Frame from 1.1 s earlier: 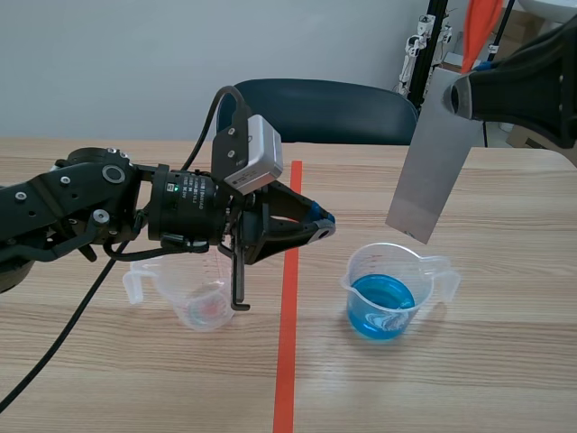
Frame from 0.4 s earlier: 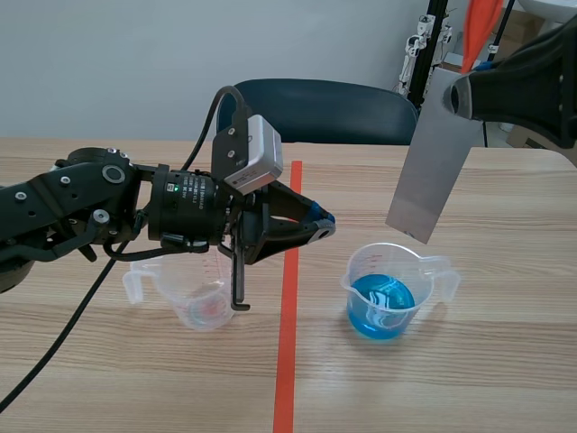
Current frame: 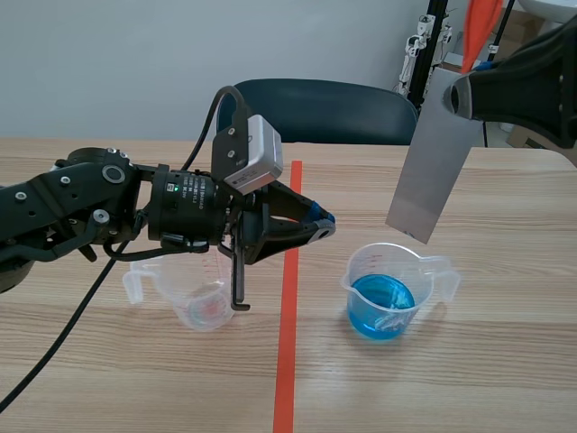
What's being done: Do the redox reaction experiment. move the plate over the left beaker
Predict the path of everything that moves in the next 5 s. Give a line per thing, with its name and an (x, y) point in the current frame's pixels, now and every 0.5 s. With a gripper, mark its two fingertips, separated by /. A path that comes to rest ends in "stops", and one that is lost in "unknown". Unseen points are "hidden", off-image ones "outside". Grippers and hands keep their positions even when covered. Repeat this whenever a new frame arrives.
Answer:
metal plate with orange ribbon: (435, 151) (435, 151) (435, 151) (426, 146) (412, 134) (378, 102) (346, 98) (313, 110) (257, 144) (209, 176) (188, 198)
robot's left gripper: (327, 228)/(327, 228) (327, 228)/(327, 228) (327, 228)/(327, 228) (277, 251)/(277, 251) (166, 255)/(166, 255) (52, 258)/(68, 295) outside/(48, 372) (4, 365)/(65, 418) outside (21, 404)/outside (25, 381)/(107, 419)
robot's right gripper: (453, 92)/(454, 92) (453, 92)/(454, 92) (453, 92)/(454, 92) (452, 87)/(453, 86) (429, 82)/(430, 82) (396, 40)/(397, 40) (364, 36)/(365, 36) (323, 46)/(324, 45) (248, 98)/(249, 98) (195, 141)/(196, 141) (167, 138)/(168, 138)

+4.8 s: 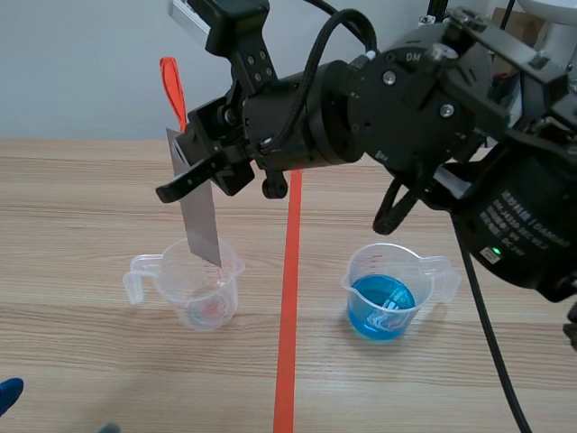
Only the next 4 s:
metal plate with orange ribbon: (196, 194) (176, 204) (167, 154) stops
robot's left gripper: (23, 394)/(105, 431) (24, 372)/(107, 411) stops
robot's right gripper: (180, 150)/(181, 149) (155, 155)/(156, 155) (144, 99)/(145, 99) stops

